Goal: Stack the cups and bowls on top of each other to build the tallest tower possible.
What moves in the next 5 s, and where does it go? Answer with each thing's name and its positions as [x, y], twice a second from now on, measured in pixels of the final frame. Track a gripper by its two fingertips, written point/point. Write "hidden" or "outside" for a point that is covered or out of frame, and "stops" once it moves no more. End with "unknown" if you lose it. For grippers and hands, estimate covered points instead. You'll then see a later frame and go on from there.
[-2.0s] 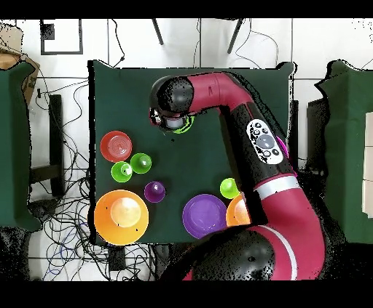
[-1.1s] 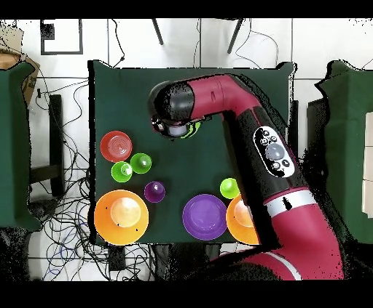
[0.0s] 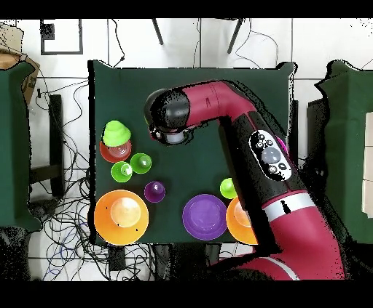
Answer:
light green bowl: [116, 134] [107, 139] stops
gripper: [167, 134]/[179, 132] [167, 137]/[179, 135] [161, 141]/[173, 138] [143, 147]/[155, 143] [128, 154]/[140, 150] [130, 153]/[142, 150] [129, 155]/[141, 153] [113, 159]/[125, 157] [99, 161]/[111, 160] [103, 162]/[116, 161] [106, 161]/[118, 160]

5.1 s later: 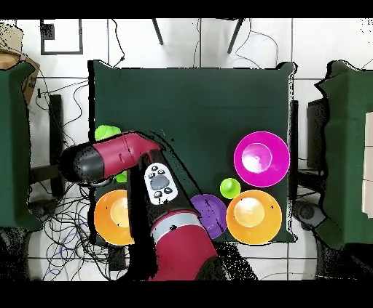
gripper: [105, 161]/[117, 161] [102, 158]/[115, 158] [100, 153]/[113, 154] [100, 148]/[112, 149] [108, 147]/[120, 148] [115, 152]/[126, 154] [115, 153]/[126, 155] [113, 150]/[124, 152] [108, 148]/[120, 150] [108, 147]/[120, 149] [104, 149]/[116, 151]

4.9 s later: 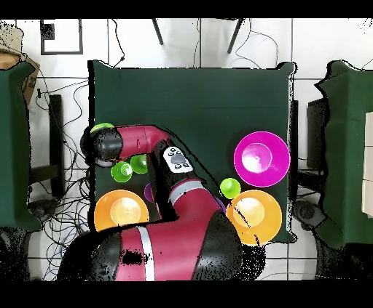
light green bowl: [103, 137] hidden [78, 145] hidden hidden hidden hidden [87, 143] stops
red bowl: [116, 147] [116, 147] [116, 147] [116, 147] [116, 147] [116, 147] [117, 147] [122, 145] [132, 140] stops
gripper: [104, 149]/[115, 151] [98, 153]/[109, 154] [97, 152]/[108, 154] [95, 149]/[107, 151] [96, 145]/[107, 147] [96, 145]/[108, 147] [99, 147]/[110, 149] [110, 147]/[120, 148] [120, 145]/[130, 147] stops

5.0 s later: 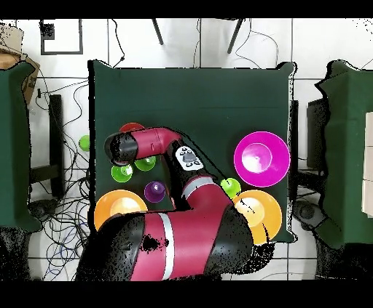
red bowl: [132, 138] [133, 136] hidden [147, 131] [150, 130] [150, 130] [153, 130] [160, 131] [157, 130] stops
gripper: [120, 144]/[130, 145] [120, 141]/[130, 142] [121, 137]/[132, 138] [131, 130]/[141, 132] [135, 127]/[145, 129] [132, 127]/[142, 128] [137, 125]/[147, 126] [144, 126]/[155, 126] [147, 121]/[159, 121] [150, 120]/[161, 120] [147, 123]/[158, 121]

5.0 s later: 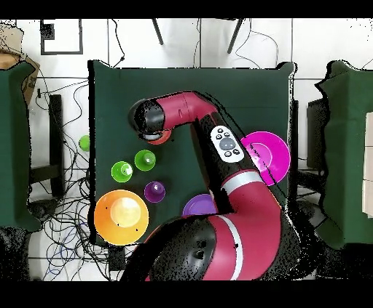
red bowl: [156, 129] [156, 129] [156, 128] [156, 127] [156, 126] [158, 125] [159, 122] [159, 121] [162, 115] [168, 110] [171, 108]
gripper: [147, 123]/[158, 121] [148, 128]/[159, 127] [150, 134]/[161, 133] [150, 134]/[161, 133] [151, 134]/[161, 132] [155, 132]/[165, 129] [156, 130]/[165, 126] [157, 129]/[166, 125] [160, 123]/[169, 118] [169, 115]/[177, 109] [176, 107]/[185, 101]

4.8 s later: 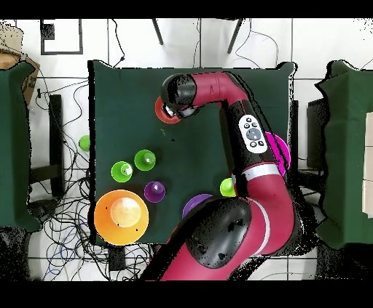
red bowl: [170, 109] [171, 108] [172, 107] [171, 107] [170, 108] [169, 110] [169, 110] [171, 112] [173, 116] [176, 121] [181, 123]
gripper: [174, 111]/[182, 105] [181, 101]/[190, 94] [188, 95]/[197, 88] [186, 101]/[195, 94] [180, 112]/[188, 106] [179, 118]/[187, 112] [179, 118]/[187, 112] [180, 118]/[188, 112] [185, 122]/[193, 116] [190, 112]/[190, 112] [196, 114]/[196, 114]

